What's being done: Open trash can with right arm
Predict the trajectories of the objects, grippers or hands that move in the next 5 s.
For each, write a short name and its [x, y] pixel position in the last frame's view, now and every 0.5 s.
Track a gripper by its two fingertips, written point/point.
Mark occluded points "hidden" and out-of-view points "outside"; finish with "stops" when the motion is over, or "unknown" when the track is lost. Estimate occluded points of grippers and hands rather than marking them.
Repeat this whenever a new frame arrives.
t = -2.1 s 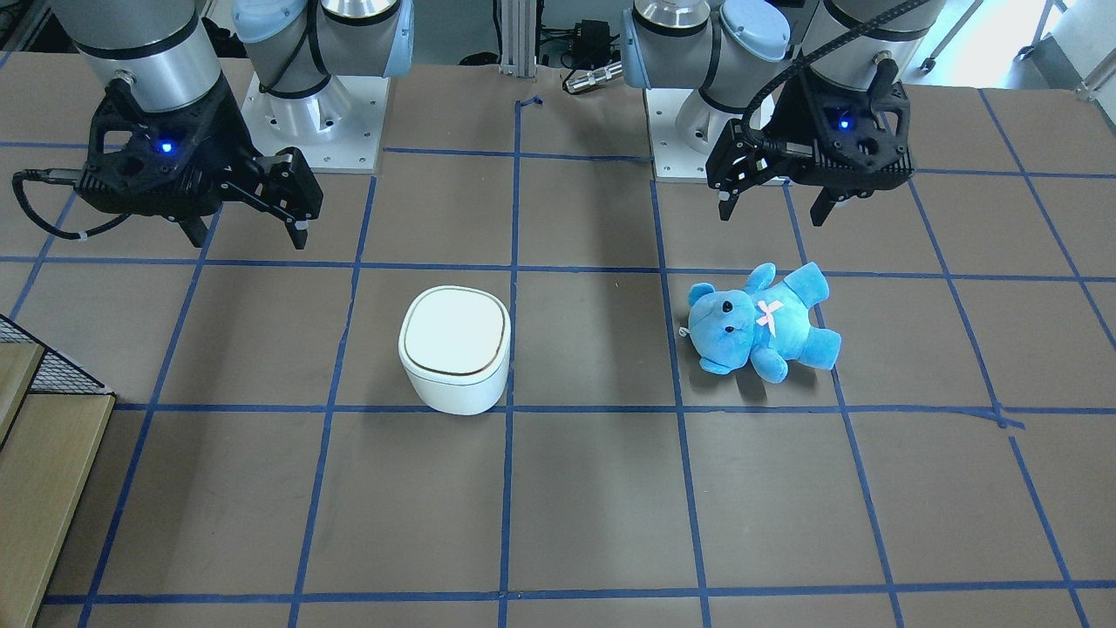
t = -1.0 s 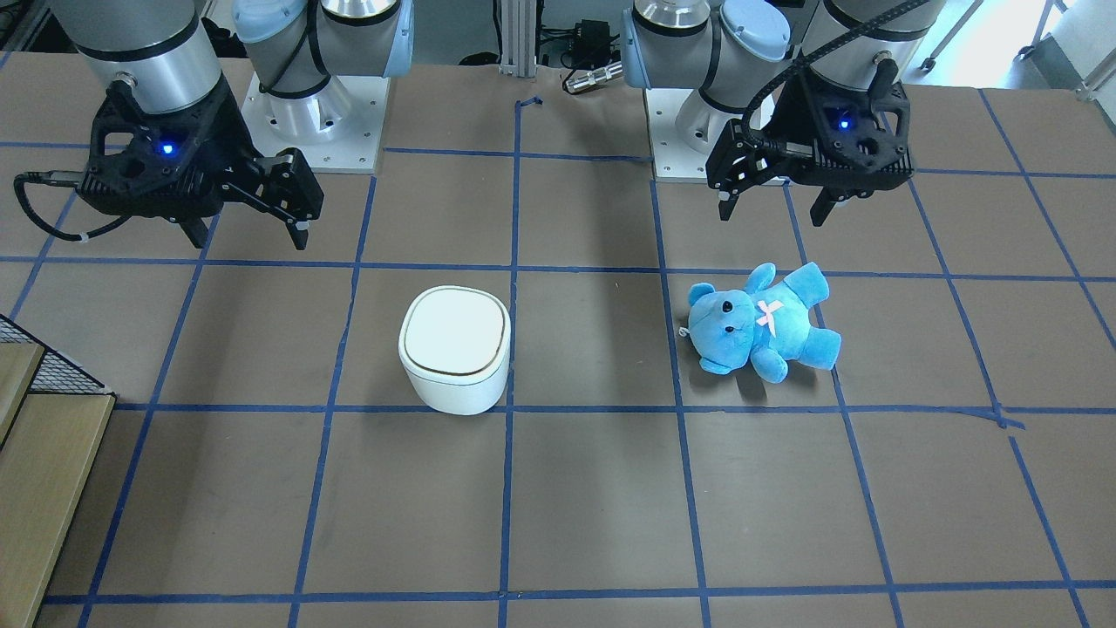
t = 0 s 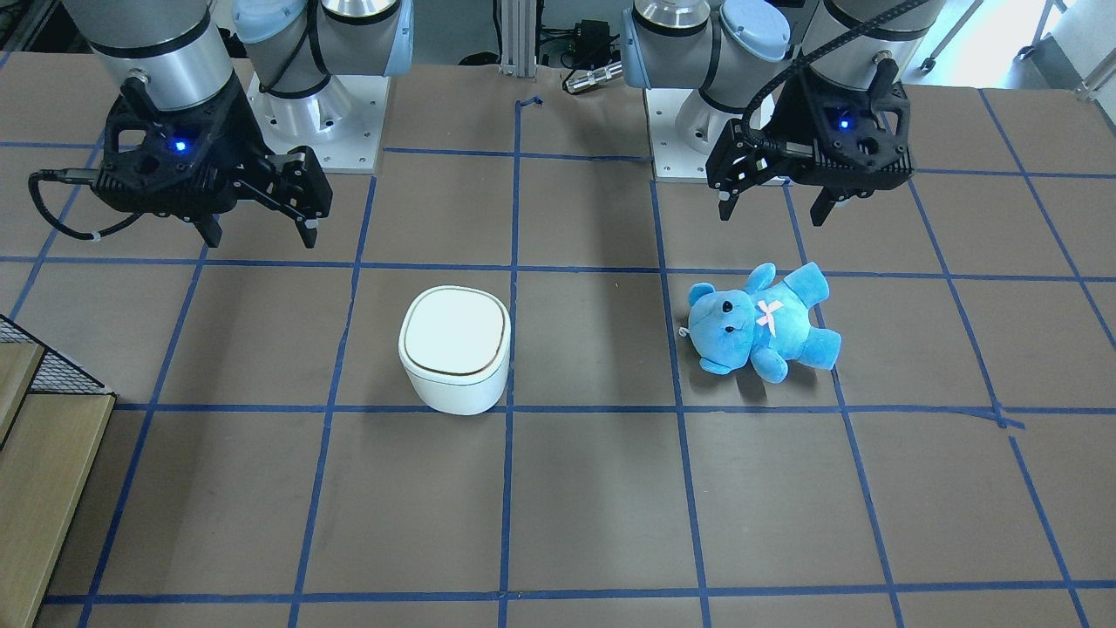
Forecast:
white trash can lid: [453, 330] [453, 330] [453, 330] [453, 330] [453, 330] [453, 331] [457, 329] [465, 323] [473, 318] stops
robot's right gripper: [310, 242]/[221, 240] [377, 243]/[354, 243] [417, 264]/[417, 264] [426, 312]/[426, 312] [431, 330]/[430, 330] [433, 324]/[433, 324] [431, 318]/[431, 318] [424, 293]/[423, 293] [400, 276]/[399, 276] [368, 274]/[344, 275] [350, 266]/[262, 276]

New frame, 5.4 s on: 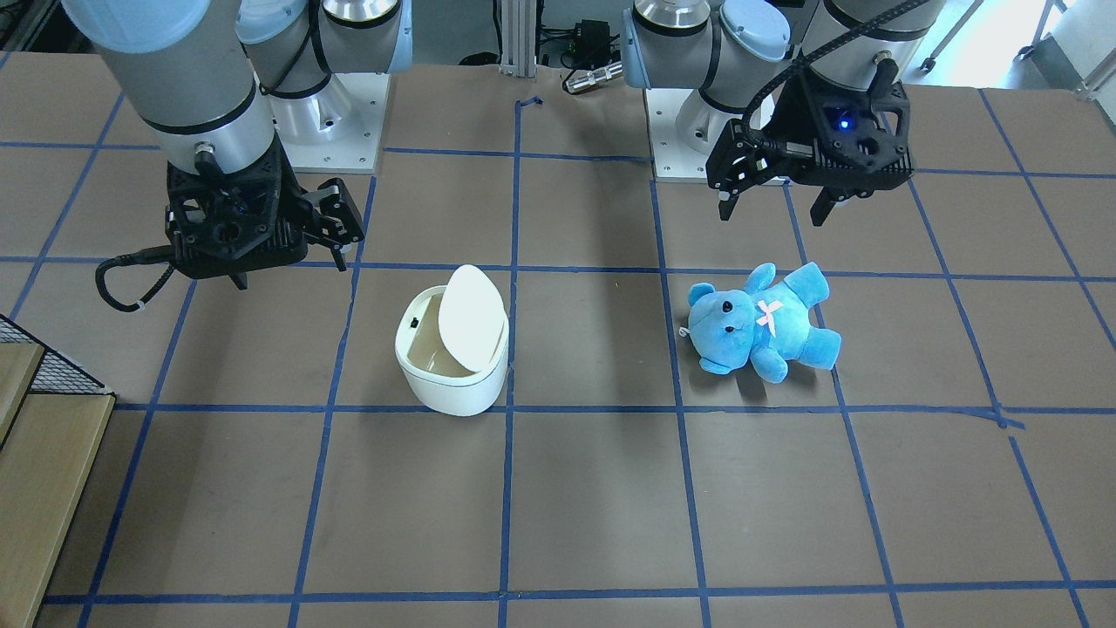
robot's right gripper: [338, 265]/[247, 281] [313, 267]/[221, 286] [311, 266]/[219, 285] [307, 265]/[214, 282] [288, 261]/[194, 275] [282, 253]/[188, 264] [286, 227]/[192, 237] [283, 236]/[187, 246] [269, 242]/[168, 250] [249, 243]/[144, 249] [253, 243]/[149, 250]

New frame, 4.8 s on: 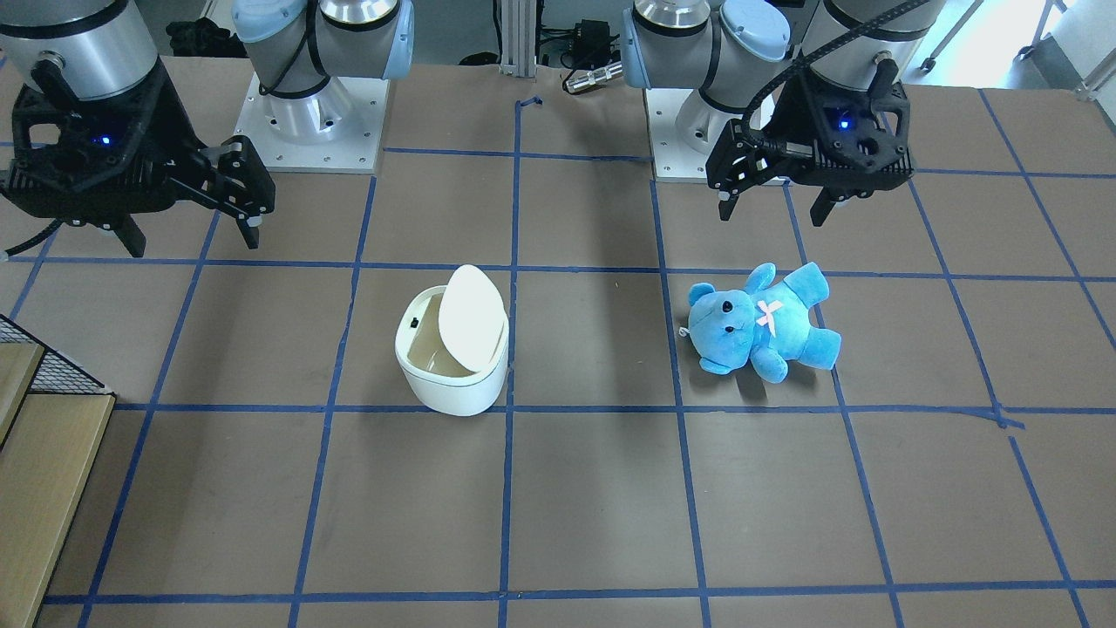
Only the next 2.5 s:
robot's right gripper: [250, 242]/[144, 249] [259, 250]/[156, 257] [266, 255]/[166, 262] [292, 251]/[196, 261] stops

